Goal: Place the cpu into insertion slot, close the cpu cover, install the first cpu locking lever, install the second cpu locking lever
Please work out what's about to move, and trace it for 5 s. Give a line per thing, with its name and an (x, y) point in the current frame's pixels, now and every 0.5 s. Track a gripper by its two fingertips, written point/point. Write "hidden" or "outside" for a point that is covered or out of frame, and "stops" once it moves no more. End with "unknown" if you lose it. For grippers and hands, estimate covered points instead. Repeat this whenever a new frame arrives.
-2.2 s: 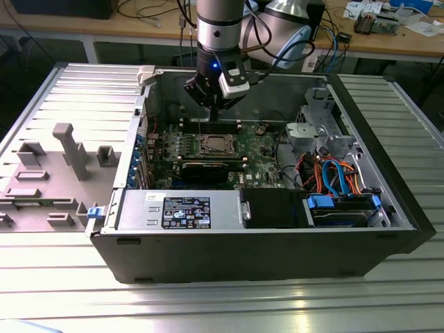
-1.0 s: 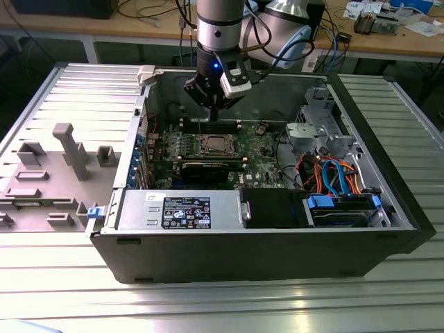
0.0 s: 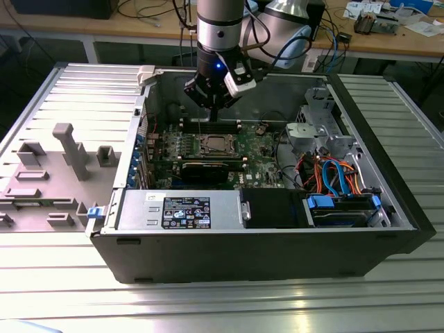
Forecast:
gripper: (213, 124)/(213, 124) (213, 124)/(212, 124) (213, 124)/(213, 124) (213, 124)/(213, 124) (213, 124)/(213, 124) (213, 124)/(212, 124) (211, 124)/(211, 124) (209, 124)/(209, 124) (202, 124)/(202, 124) (197, 124)/(197, 124) (195, 124)/(194, 125)

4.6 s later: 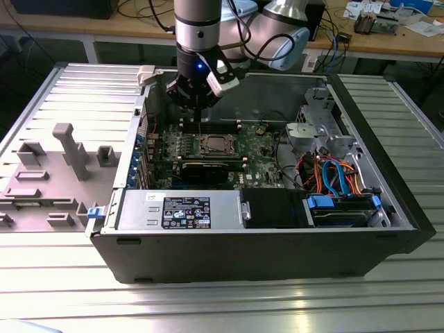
metal CPU locking lever: (199, 123) (199, 123) (199, 123) (200, 123) (200, 123) (200, 123) (201, 123) (201, 123) (207, 125) (213, 128) (213, 128)

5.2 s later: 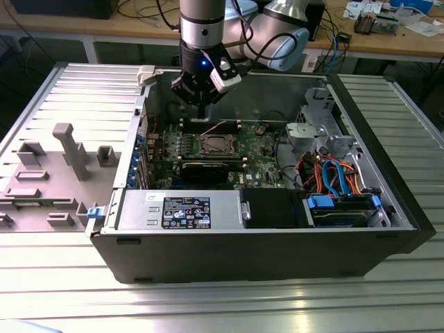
gripper: (201, 120)/(201, 120) (201, 120)/(201, 120) (202, 121)/(201, 121) (203, 123)/(203, 123) (205, 126)/(205, 126) (207, 128)/(207, 128) (210, 129)/(209, 129) (211, 130)/(210, 130) (211, 130)/(211, 130) (213, 130)/(213, 130) (215, 130)/(215, 130)

